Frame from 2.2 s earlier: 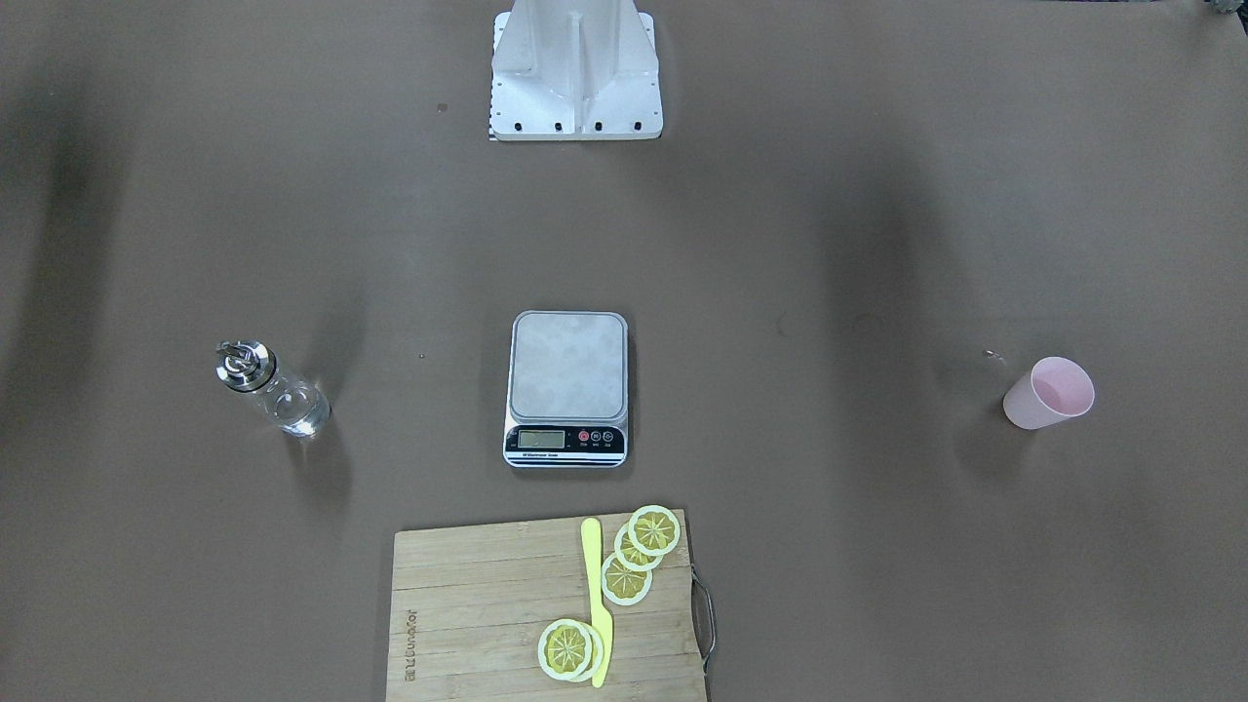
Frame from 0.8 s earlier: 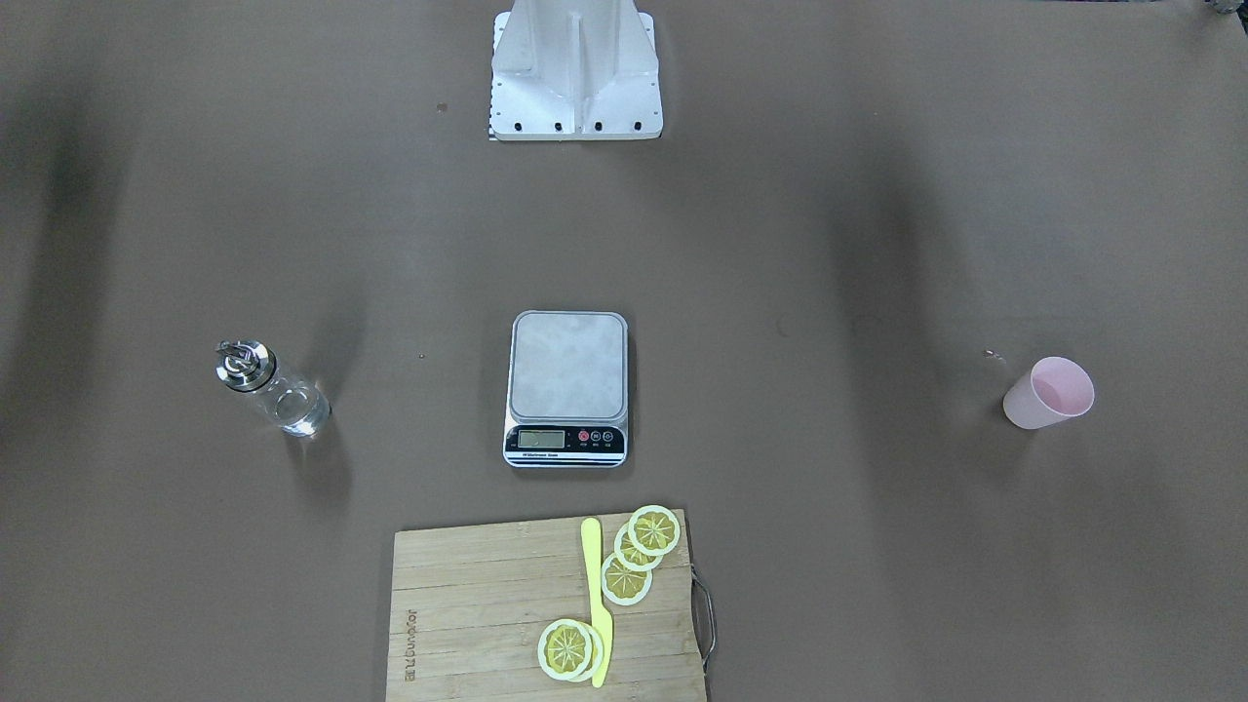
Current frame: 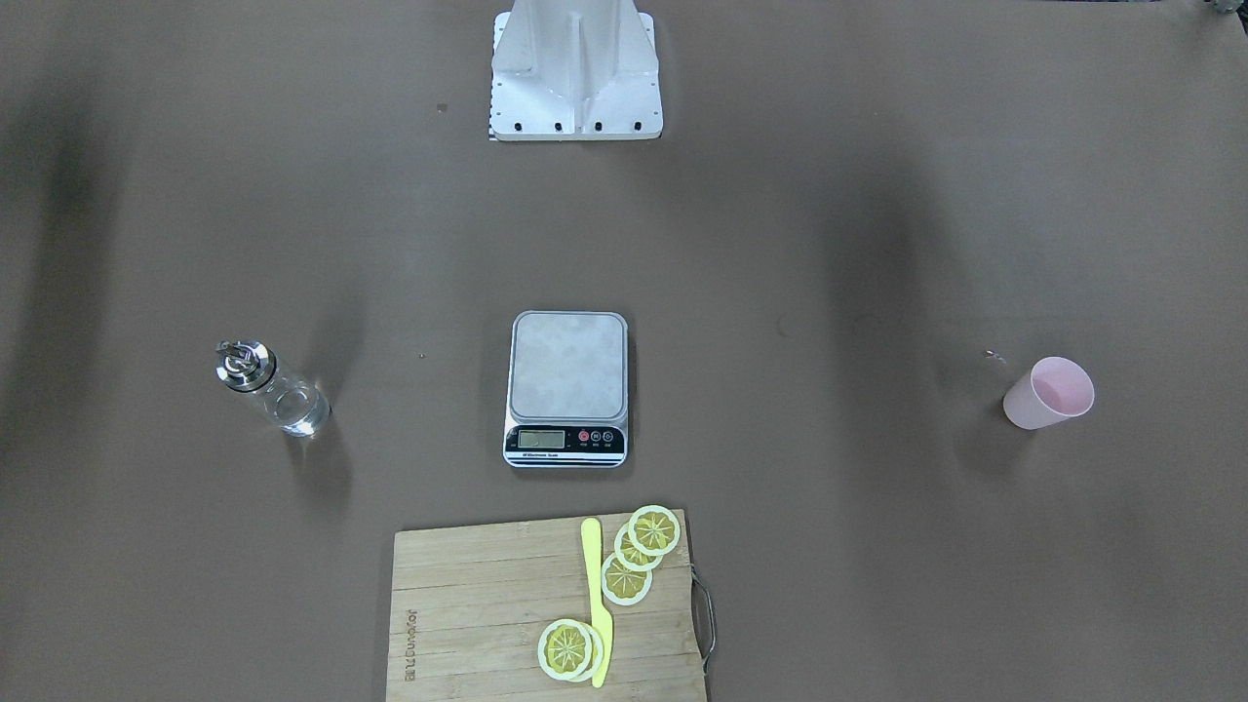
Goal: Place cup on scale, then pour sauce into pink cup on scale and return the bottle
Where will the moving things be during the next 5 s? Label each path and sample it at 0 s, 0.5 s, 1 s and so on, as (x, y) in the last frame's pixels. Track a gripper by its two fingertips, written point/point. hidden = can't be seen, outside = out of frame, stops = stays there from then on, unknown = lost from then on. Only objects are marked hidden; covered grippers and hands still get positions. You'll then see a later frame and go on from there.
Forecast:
pink plastic cup: (1049, 394) (1049, 394) (1049, 394) (1049, 394) (1049, 394) (1044, 396) (1037, 398) (997, 395) (857, 377) (734, 363) (656, 357)
robot's left gripper: outside outside outside/(1192, 352) (1195, 378)/(1124, 380) (1160, 404)/(1093, 406) (1133, 400)/(1068, 400) (1083, 400)/(1067, 401) (1054, 403)/(1052, 403) (950, 391)/(948, 391) (732, 346)/(730, 347) (606, 335)/(603, 336)

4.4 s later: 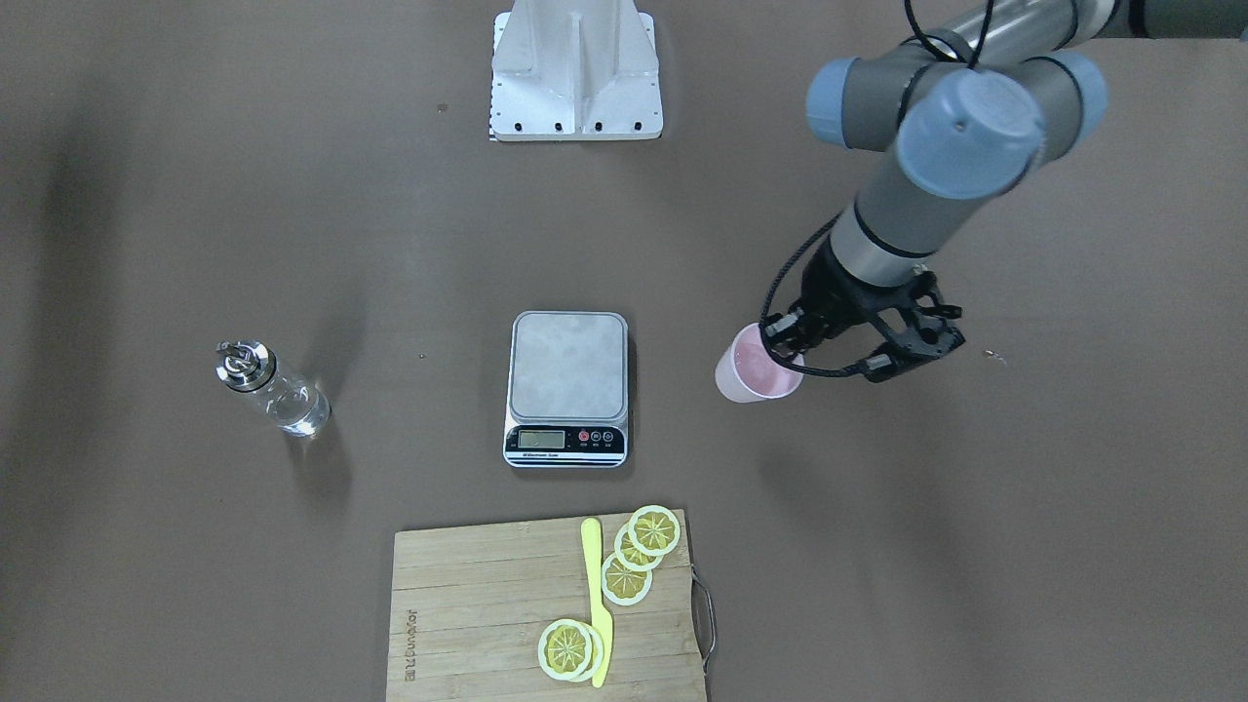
pink plastic cup: (757, 365) (678, 358) (600, 352) (556, 348) stops
robot's left gripper: (785, 359)/(782, 359) (631, 336)/(629, 336) (587, 337)/(585, 338) (586, 335)/(583, 336) (586, 337)/(583, 338) (628, 319)/(568, 342) (718, 299)/(647, 325) (758, 306)/(686, 329) (779, 315)/(706, 335) (783, 318)/(711, 339) (790, 326)/(718, 348)
robot's right gripper: outside outside outside outside outside outside (75, 177)/outside (200, 204)/(103, 227) (252, 257)/(167, 280) (262, 288)/(184, 314) (286, 323)/(210, 348)

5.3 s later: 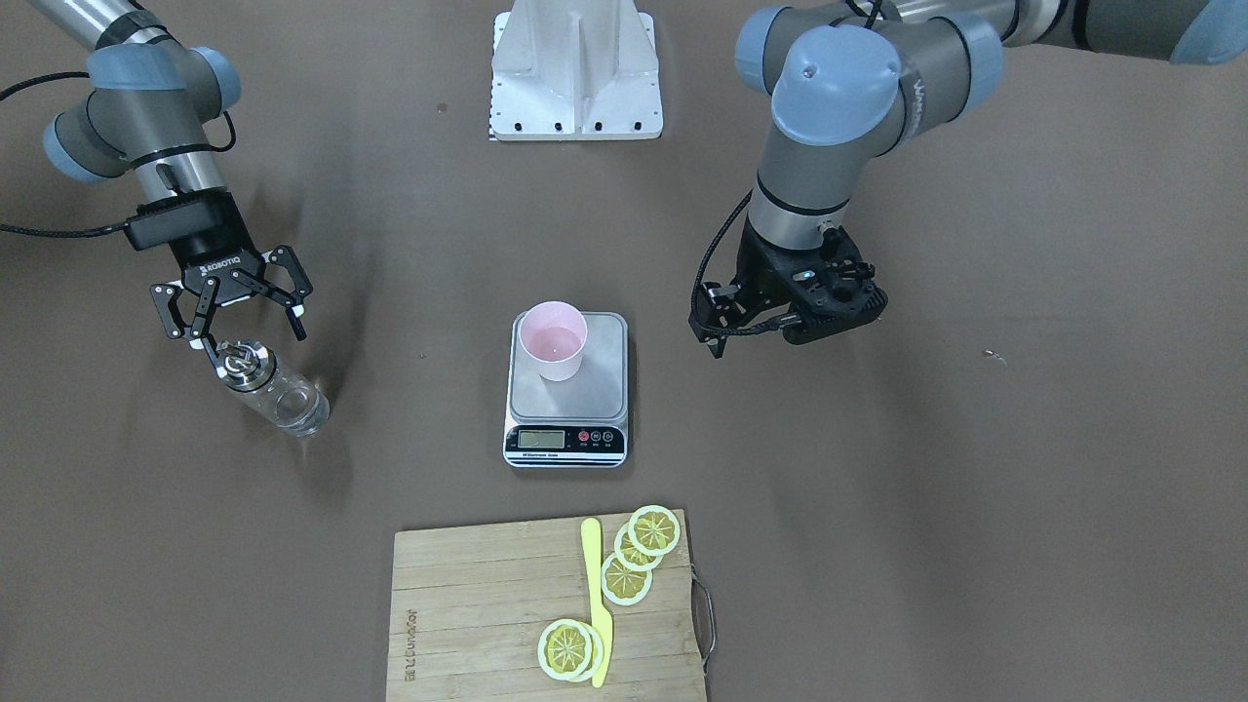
glass sauce bottle with metal spout: (275, 390) (275, 390) (274, 395) (272, 400) (272, 406) (291, 410) (310, 410) (330, 376) (350, 342) (367, 334) (380, 344)
robot's left gripper: (790, 330)/(718, 352) (791, 333)/(719, 355) (792, 334)/(720, 357) (794, 335)/(722, 358) (797, 337)/(726, 361) (867, 359)/(790, 377) (1037, 381)/(949, 394) (1119, 388)/(1025, 399) (1156, 394)/(1059, 401) (1168, 418)/(1075, 423) (1173, 430)/(1081, 434)
robot's right gripper: (299, 342)/(223, 367) (304, 369)/(229, 393) (305, 382)/(233, 406) (307, 395)/(245, 416) (300, 415)/(241, 435) (291, 442)/(224, 459) (349, 427)/(286, 436) (384, 383)/(337, 378) (383, 354)/(356, 337) (384, 355)/(367, 336) (406, 380)/(396, 362)

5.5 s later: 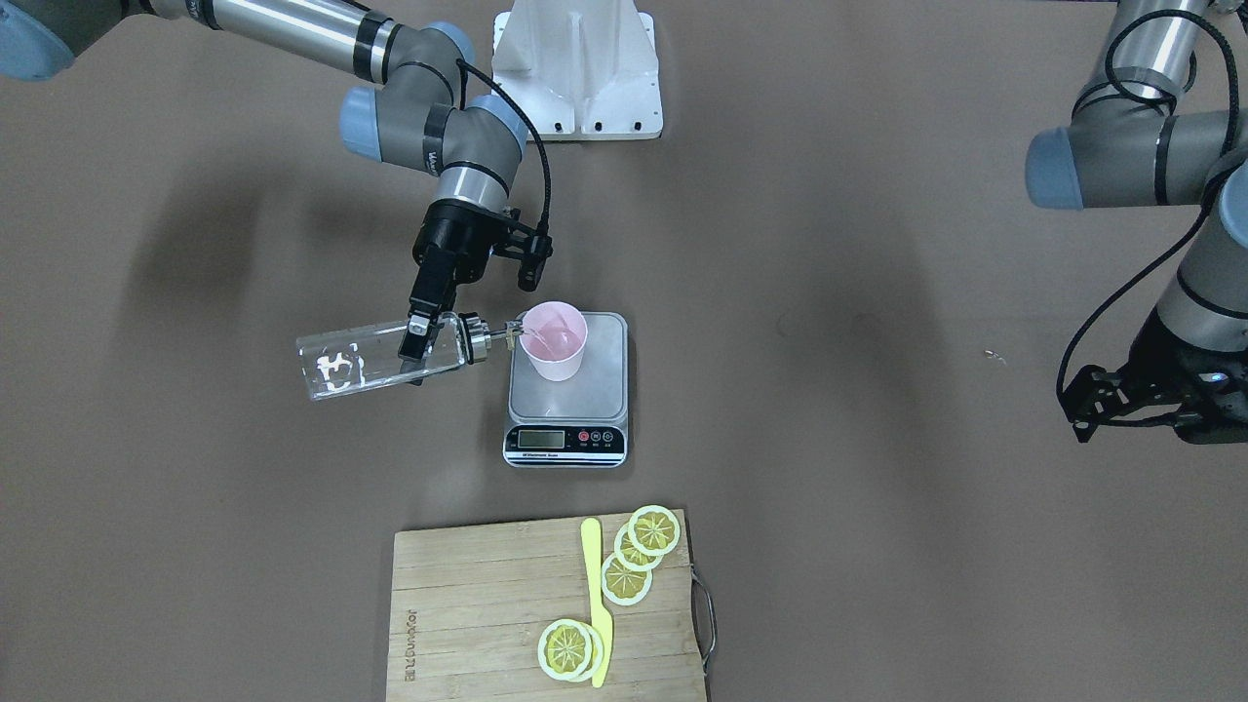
glass sauce bottle with metal spout: (394, 355) (398, 358) (400, 361) (360, 368) (280, 345) (203, 347) (152, 356) (142, 364) stops
robot's right gripper: (405, 385)/(403, 364) (408, 382)/(405, 359) (423, 387)/(403, 368) (399, 391)/(352, 383) (308, 369)/(240, 367) (221, 351)/(152, 351) (169, 380)/(106, 381) stops

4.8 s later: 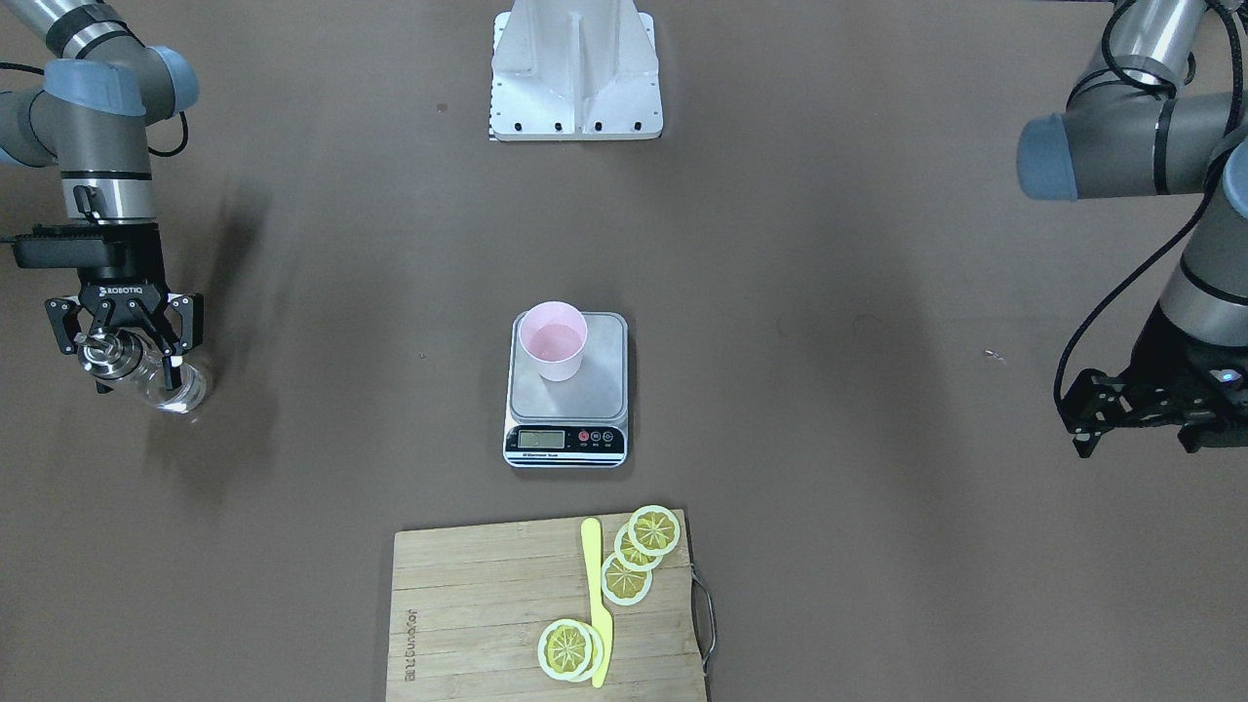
robot's left gripper: (1183, 446)/(1084, 450) (1183, 447)/(1085, 451) (1184, 448)/(1086, 452) (1186, 449)/(1088, 453) (1190, 449)/(1092, 454) (1190, 448)/(1092, 452) (1205, 445)/(1107, 450) outside/(1224, 418) outside outside outside
robot's right gripper: (170, 388)/(110, 390) (170, 388)/(110, 389) (177, 373)/(92, 376) (156, 333)/(72, 337) (136, 290)/(54, 300) outside outside outside outside outside outside

